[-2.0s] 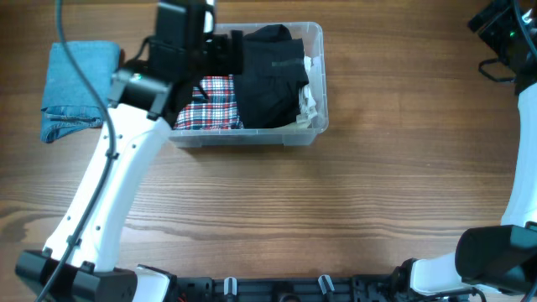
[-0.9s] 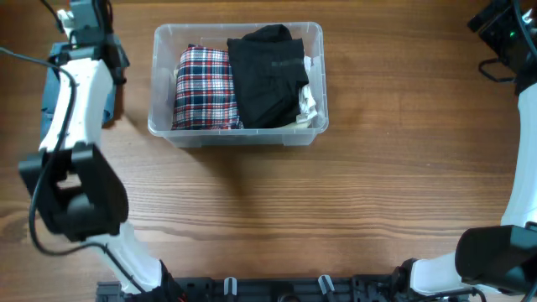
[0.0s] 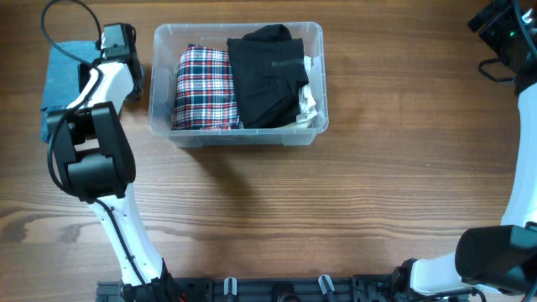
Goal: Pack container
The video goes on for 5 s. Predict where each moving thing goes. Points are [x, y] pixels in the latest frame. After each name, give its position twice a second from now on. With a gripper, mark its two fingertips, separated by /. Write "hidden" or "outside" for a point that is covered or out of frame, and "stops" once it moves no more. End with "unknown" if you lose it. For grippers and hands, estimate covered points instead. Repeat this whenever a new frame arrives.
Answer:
folded blue jeans: [79, 89] [74, 91] hidden [169, 39] [225, 52] [211, 70] [203, 80] stops
robot's left gripper: [79, 82]/[117, 86] [86, 90]/[89, 90] [70, 38]/[74, 37] [184, 35]/[186, 34] [220, 49]/[221, 48] [186, 82]/[188, 80] [167, 80]/[196, 69] [180, 56]/[199, 55] [191, 59]/[191, 59] [189, 61]/[192, 61] [227, 92]/[228, 93]

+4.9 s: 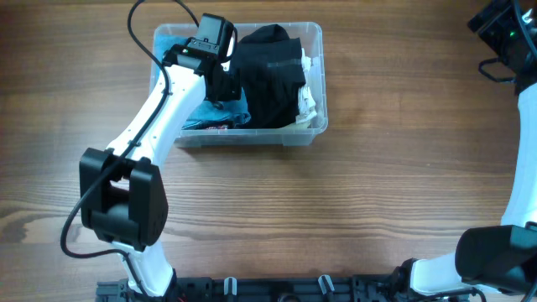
robot's left gripper: [227, 90]/[228, 90] [201, 61]/[206, 61] [173, 57]/[175, 57] [178, 59]/[182, 59] [141, 62]/[193, 54] [131, 101]/[190, 97] [128, 126]/[181, 137] [142, 148]/[190, 157] [139, 160]/[183, 159] stops
robot's right gripper: [497, 3]/outside [497, 3]/outside [497, 3]/outside [497, 3]/outside [497, 3]/outside [497, 3]/outside [497, 3]/outside [497, 3]/outside [497, 3]/outside [497, 3]/outside [439, 9]/[489, 34]

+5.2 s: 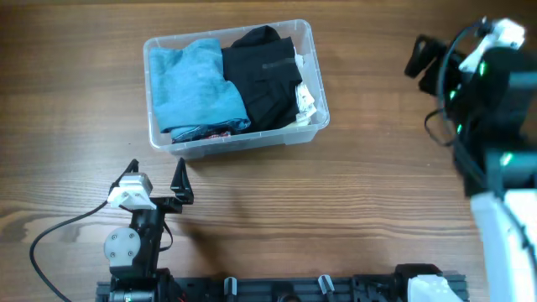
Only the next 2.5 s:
robot's right gripper: [422, 37]/[473, 55] [386, 135]/[439, 128] [380, 153]/[428, 148] [385, 154]/[434, 152] stops

